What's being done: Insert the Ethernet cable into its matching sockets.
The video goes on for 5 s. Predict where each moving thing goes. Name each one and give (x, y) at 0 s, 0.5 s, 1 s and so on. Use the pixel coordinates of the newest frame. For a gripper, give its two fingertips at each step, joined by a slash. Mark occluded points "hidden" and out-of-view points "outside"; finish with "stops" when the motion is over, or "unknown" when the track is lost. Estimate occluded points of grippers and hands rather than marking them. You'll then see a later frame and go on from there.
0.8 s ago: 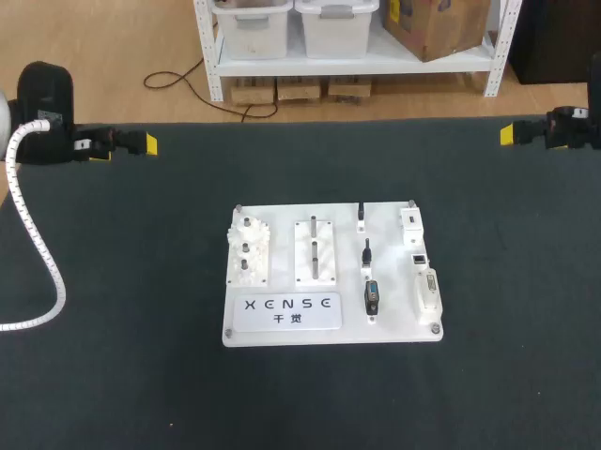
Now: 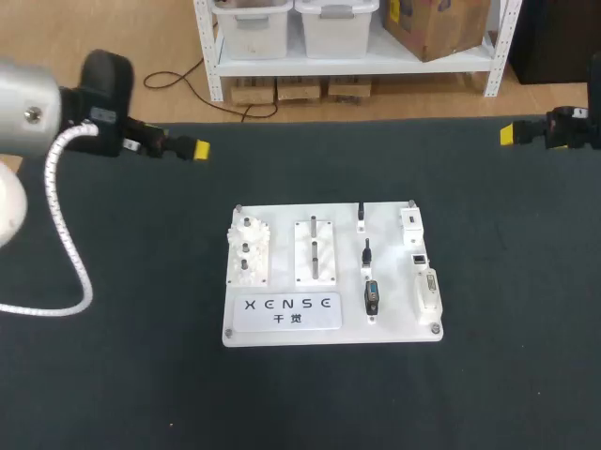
black Ethernet plug: (366, 253) (366, 253) (366, 253) (366, 253) (366, 253) (366, 253) (366, 253) (366, 253) (366, 253) (366, 253) (376, 243)
robot's left gripper: (165, 138)/(204, 152) (241, 171)/(262, 208) (262, 205)/(259, 259) (263, 219)/(264, 270) stops
robot's right gripper: (505, 139)/(546, 142) (505, 139)/(546, 142) (505, 139)/(546, 142) (505, 139)/(546, 142) (499, 142)/(540, 144) (416, 172)/(465, 172) (365, 227)/(423, 220) (347, 251)/(404, 242) (350, 254)/(394, 248) (359, 257)/(382, 254) (364, 254)/(372, 253)

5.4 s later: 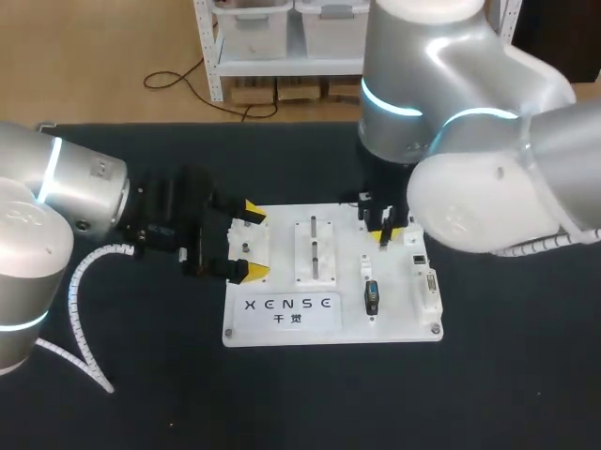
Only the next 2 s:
black Ethernet plug: (386, 233) (418, 236) (421, 241) (423, 244) (424, 248)
robot's right gripper: (382, 237)/(390, 236) (413, 239)/(422, 238) (419, 245)/(427, 244) (418, 248)/(427, 247) (419, 252)/(427, 251)

